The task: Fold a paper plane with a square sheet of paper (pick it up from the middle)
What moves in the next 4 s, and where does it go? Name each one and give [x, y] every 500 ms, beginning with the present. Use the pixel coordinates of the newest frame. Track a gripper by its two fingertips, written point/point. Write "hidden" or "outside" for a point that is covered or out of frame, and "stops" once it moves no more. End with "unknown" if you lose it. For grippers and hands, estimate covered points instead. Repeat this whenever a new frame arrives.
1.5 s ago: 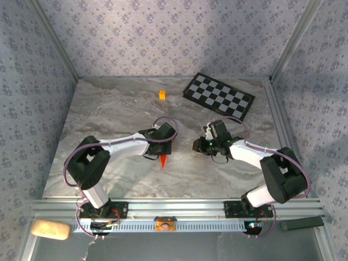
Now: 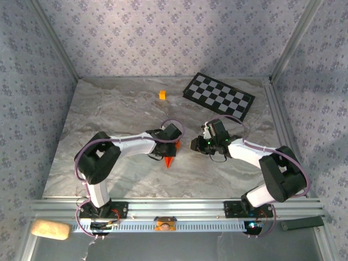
robot's left gripper: [168, 152]/[170, 152] [169, 149]/[173, 149] [167, 148]/[174, 148] [165, 150]/[173, 150] [159, 138]/[171, 137] [98, 134]/[118, 129] [95, 132]/[114, 129] [97, 127]/[115, 125] [99, 126]/[117, 124]
robot's right gripper: [191, 147]/[194, 148] [194, 143]/[198, 144] [201, 137]/[205, 139] [204, 138]/[209, 139] [217, 129]/[227, 132] [236, 132]/[255, 134] [230, 128]/[249, 128] stops

